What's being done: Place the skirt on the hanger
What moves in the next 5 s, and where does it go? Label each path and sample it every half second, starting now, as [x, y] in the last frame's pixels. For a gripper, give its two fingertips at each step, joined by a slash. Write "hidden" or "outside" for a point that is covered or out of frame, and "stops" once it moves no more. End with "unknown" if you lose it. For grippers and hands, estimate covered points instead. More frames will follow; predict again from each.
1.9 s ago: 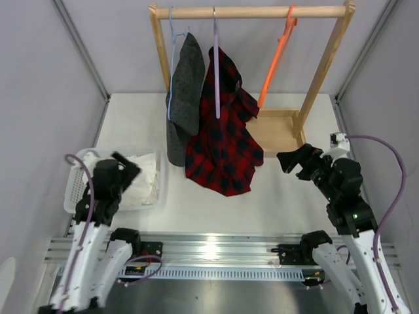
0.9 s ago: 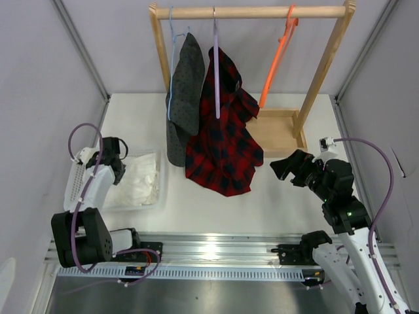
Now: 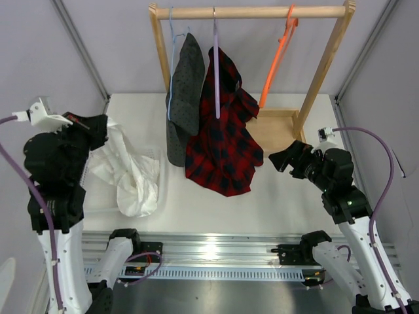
white skirt: [128, 170] [162, 178] [196, 183] [221, 186] [223, 192] [223, 193] [223, 193] [223, 193] [223, 193] [223, 193] [233, 186]
robot's left gripper: [105, 114]/[105, 114] [127, 95]/[127, 95] [191, 101]/[191, 101] [252, 121]/[252, 121] [237, 146]/[251, 154] [206, 170]/[210, 171] [199, 179]/[207, 182] [198, 177]/[208, 180] [204, 174]/[210, 176] [206, 174]/[206, 174] [209, 153]/[209, 153]
robot's right gripper: [271, 155]/[289, 160] [271, 150]/[290, 154] [272, 148]/[291, 153] [276, 148]/[296, 152] [272, 165]/[290, 169] [251, 194]/[263, 193] [250, 196]/[260, 195] [249, 195]/[258, 194] [248, 197]/[257, 197] [253, 194]/[255, 194] [278, 154]/[278, 154]

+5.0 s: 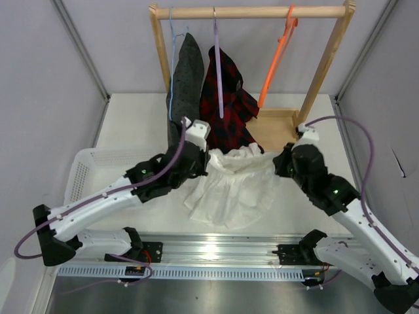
white skirt: [234, 186] [241, 168] [236, 200] stops
robot's left gripper: [209, 156]/[209, 156] [200, 153]/[200, 153] [207, 188]/[207, 188] [205, 187]/[205, 187] [201, 189]/[201, 189] [205, 183]/[213, 186] [212, 172]/[220, 177] [216, 112]/[230, 121] [264, 60]/[288, 72] [265, 49]/[291, 59] [264, 55]/[287, 65]
robot's right gripper: [275, 159]/[275, 159] [285, 148]/[285, 148] [270, 195]/[270, 195] [270, 192]/[270, 192] [267, 188]/[267, 188] [265, 188]/[265, 188] [266, 186]/[266, 186] stops

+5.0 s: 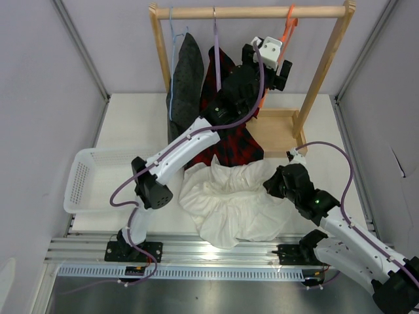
orange hanger: [278, 56] [277, 55] [275, 51] [274, 49] [273, 48] [270, 58] [250, 88] [231, 143] [217, 186] stops
robot's left gripper: [263, 54]/[287, 64] [270, 61]/[274, 63] [271, 56]/[272, 57] [268, 59]/[270, 60] [268, 53]/[269, 54] [261, 69]/[262, 70] [239, 95]/[240, 96] [203, 162]/[204, 163] [199, 193]/[200, 194] stops

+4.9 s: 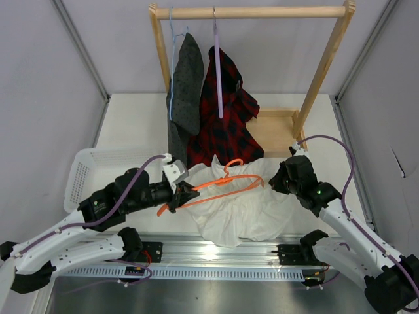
white skirt: [238, 200] [238, 200] [238, 200] [239, 201] [241, 203] [246, 204] [249, 204] stops
orange hanger: [214, 188] [216, 187] [223, 183] [235, 183] [243, 183] [250, 184] [253, 183] stops
robot's left gripper: [198, 191]/[199, 192] [201, 189]/[201, 191] [208, 187]/[209, 188] [220, 186]/[220, 187] [228, 186]/[229, 187] [238, 186]/[238, 187] [238, 187]/[239, 188] [241, 188]/[241, 189] [241, 187]/[242, 188] [240, 185]/[242, 187] [228, 176]/[235, 184]
robot's right gripper: [271, 181]/[271, 181] [271, 181]/[271, 181] [269, 181]/[269, 181] [266, 176]/[266, 176] [265, 179]/[265, 179] [264, 179]/[264, 179] [259, 179]/[269, 180] [257, 174]/[267, 175] [258, 171]/[265, 171] [263, 170]/[267, 170] [265, 170]/[269, 170]

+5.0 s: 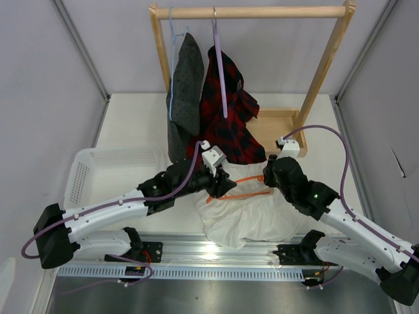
orange hanger: [255, 184] [256, 183] [260, 184] [266, 188] [266, 188] [267, 188] [269, 185] [268, 180] [267, 177] [264, 178] [261, 179]
robot's left gripper: [229, 176]/[236, 184] [214, 185]/[218, 188] [208, 186]/[215, 191] [208, 184]/[216, 189] [220, 187]/[228, 191] [226, 188]/[232, 191] [230, 190]/[230, 190] [220, 183]/[220, 183] [212, 184]/[212, 184] [209, 181]/[209, 181] [218, 170]/[218, 170]
robot's right gripper: [265, 170]/[269, 170] [267, 171]/[271, 171] [271, 174]/[275, 174] [274, 176]/[278, 176] [275, 176]/[278, 176] [275, 176]/[279, 176] [278, 172]/[281, 173] [278, 167]/[280, 168] [278, 165]/[281, 166] [276, 166]/[278, 166] [271, 169]/[273, 169]

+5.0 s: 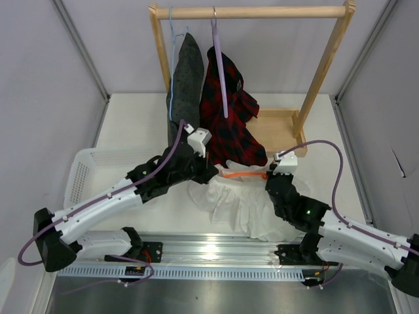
white skirt: [252, 198] [251, 197] [248, 195] [248, 193] [239, 194] [240, 205] [247, 204] [257, 202] [261, 195] [266, 166] [270, 143]
orange hanger: [261, 179] [256, 177] [253, 175] [252, 172] [256, 170] [259, 177] [264, 176] [269, 176] [270, 163] [271, 134] [267, 110]
robot's left gripper: [217, 170]/[217, 170] [231, 168]/[231, 168] [241, 164]/[241, 164] [243, 157]/[251, 162] [233, 148]/[242, 160] [243, 154]/[249, 172] [246, 164]/[251, 181] [258, 173]/[258, 174] [258, 162]/[259, 163] [260, 136]/[262, 136] [254, 115]/[255, 115]
robot's right gripper: [272, 168]/[274, 168] [263, 163]/[266, 162] [258, 161]/[260, 160] [256, 156]/[258, 156] [264, 153]/[266, 152] [259, 161]/[261, 160] [265, 160]/[267, 159] [269, 159]/[271, 158] [287, 148]/[313, 143] [321, 138]/[346, 142] [322, 136]/[347, 141]

